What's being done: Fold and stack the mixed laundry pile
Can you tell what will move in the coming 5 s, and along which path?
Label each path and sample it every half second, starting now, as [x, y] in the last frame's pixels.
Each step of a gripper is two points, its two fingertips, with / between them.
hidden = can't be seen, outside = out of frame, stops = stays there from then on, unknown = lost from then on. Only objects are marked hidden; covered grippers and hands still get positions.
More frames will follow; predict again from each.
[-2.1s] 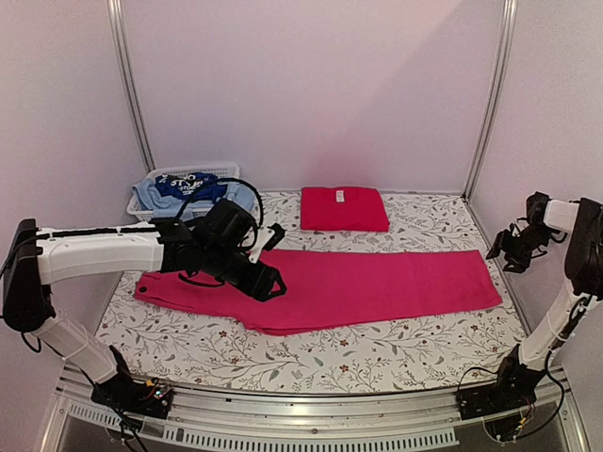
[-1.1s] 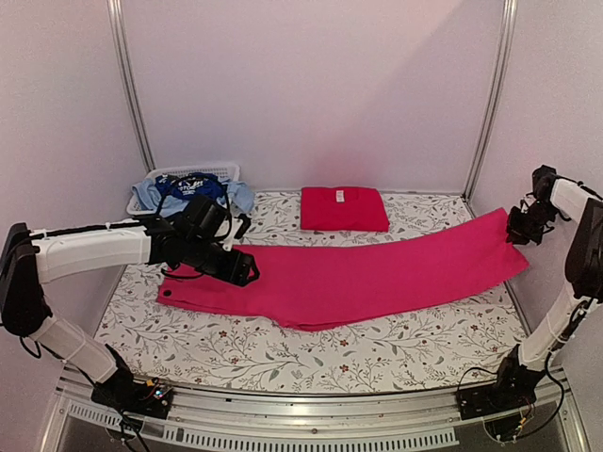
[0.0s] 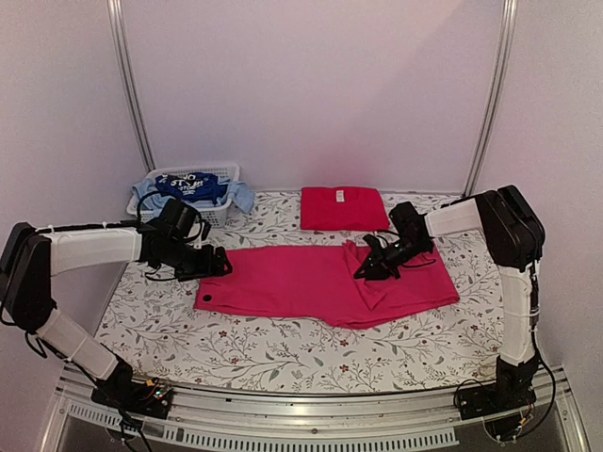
pink trousers: [330, 283] [364, 290] [354, 288] [346, 287] [340, 287] [338, 288] stops
robot's left gripper: [204, 274]/[231, 269] [222, 282]/[238, 273] [241, 287]/[250, 280] [244, 283]/[252, 277] [244, 283]/[252, 277] [243, 283]/[253, 275] [202, 265]/[221, 252] [262, 261]/[277, 256] [255, 293]/[271, 286] [225, 273]/[245, 263] [232, 286]/[249, 278]
robot's right gripper: [359, 280]/[360, 281] [398, 283]/[398, 284] [348, 244]/[348, 245] [286, 236]/[287, 237] [263, 244]/[263, 245] [259, 256]/[260, 258] [253, 246]/[258, 262] [334, 237]/[338, 249] [379, 296]/[384, 307] [430, 263]/[437, 273] [421, 287]/[426, 295]

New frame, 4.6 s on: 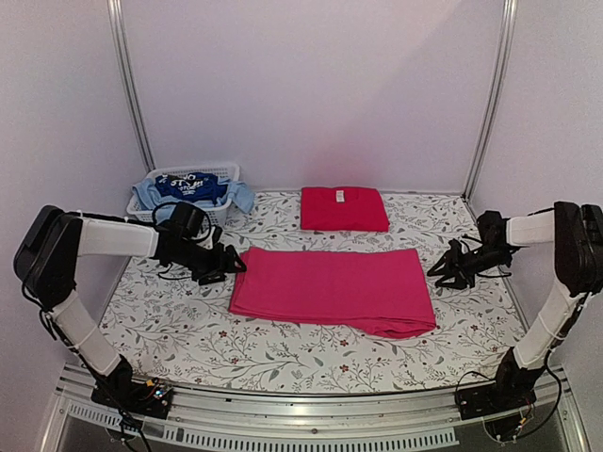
pink trousers: [335, 289] [335, 289] [347, 283] [349, 278] [327, 281] [323, 283] [320, 283] [320, 283] [317, 287] [313, 299] [312, 307]
robot's left gripper: [226, 278]/[246, 269] [234, 285]/[249, 277] [258, 293]/[265, 289] [272, 295]/[278, 292] [276, 294]/[281, 291] [277, 294]/[282, 291] [269, 295]/[280, 287] [252, 255]/[269, 249] [292, 303]/[307, 305] [259, 256]/[277, 255] [275, 293]/[291, 292]
robot's right gripper: [428, 274]/[435, 283] [421, 292]/[422, 293] [429, 248]/[429, 248] [378, 224]/[378, 224] [313, 238]/[314, 239] [285, 267]/[286, 267] [269, 259]/[276, 271] [326, 194]/[330, 206] [337, 274]/[343, 280] [327, 328]/[334, 331] [313, 274]/[321, 278]

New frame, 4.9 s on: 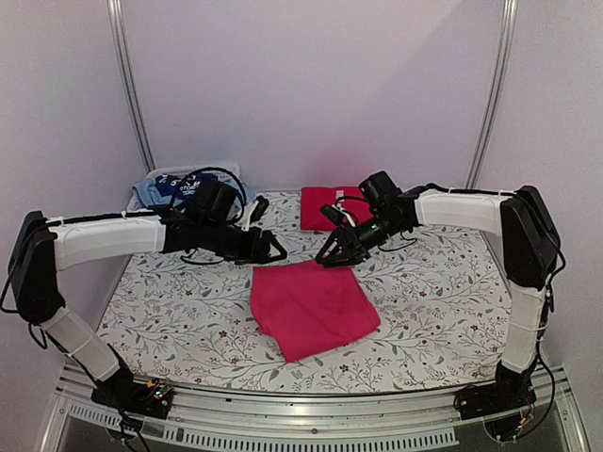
pink trousers: [312, 307] [314, 306] [315, 305] [317, 304] [317, 304] [317, 304] [314, 302] [309, 298] [305, 296] stops
robot's left gripper: [269, 258]/[286, 256] [267, 288]/[283, 283] [255, 252]/[273, 248] [280, 304]/[294, 306] [278, 272]/[299, 276] [280, 249]/[298, 249] [289, 259]/[291, 259] [272, 250]/[272, 250] [265, 259]/[265, 259] [258, 259]/[258, 259] [264, 267]/[264, 267]
robot's right gripper: [316, 264]/[323, 268] [335, 310]/[342, 314] [334, 274]/[341, 279] [329, 273]/[337, 276] [360, 267]/[374, 270] [370, 270]/[380, 278] [364, 278]/[365, 279] [355, 257]/[356, 257] [345, 266]/[346, 266] [337, 250]/[341, 251] [339, 267]/[342, 267]

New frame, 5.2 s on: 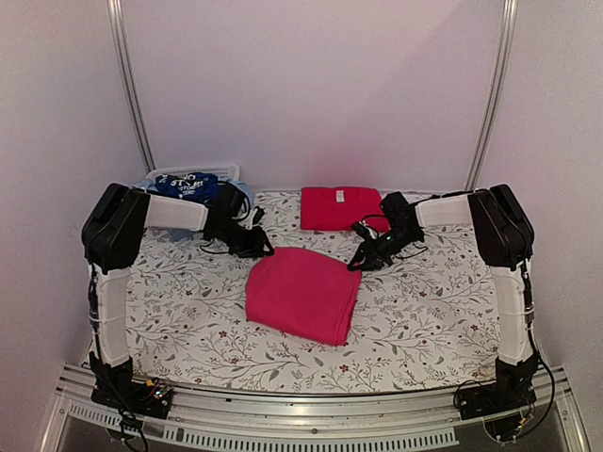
pink trousers: [302, 295] [312, 300] [312, 300] [312, 297] [306, 294] [307, 292] [309, 288] [322, 250] [341, 184] [347, 182] [345, 198]
robot's left gripper: [263, 254]/[272, 252] [231, 271]/[248, 265] [257, 305]/[270, 301] [257, 292]/[264, 290] [231, 298]/[246, 290] [250, 319]/[266, 309] [269, 307]/[271, 306] [287, 261]/[288, 260] [308, 191]/[310, 191] [312, 196]/[313, 196] [298, 203]/[307, 199]
robot's right gripper: [351, 272]/[353, 273] [371, 286]/[383, 294] [366, 292]/[375, 302] [363, 303]/[369, 309] [370, 275]/[382, 285] [343, 300]/[353, 307] [346, 301]/[350, 304] [358, 259]/[363, 261] [377, 189]/[382, 190] [377, 196]/[382, 197] [374, 214]/[380, 215]

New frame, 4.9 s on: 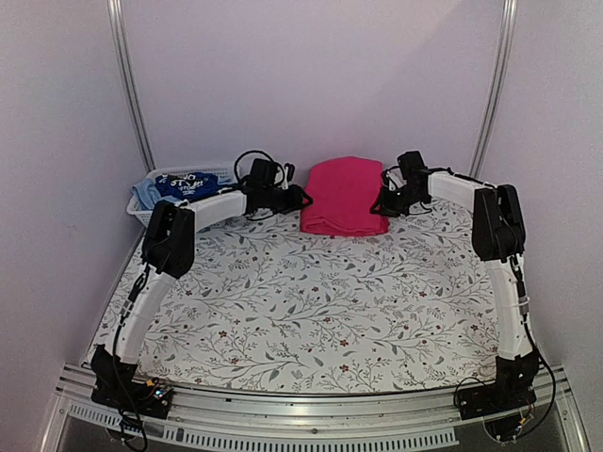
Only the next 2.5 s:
robot's left gripper: [302, 203]/[310, 201] [283, 216]/[295, 211] [305, 180]/[316, 178] [314, 219]/[321, 218] [301, 220]/[325, 218] [248, 139]/[276, 131]
robot's right gripper: [374, 211]/[378, 213] [385, 210]/[398, 216] [375, 199]/[384, 204] [370, 215]/[377, 220] [377, 206]/[392, 215] [418, 148]/[438, 160]

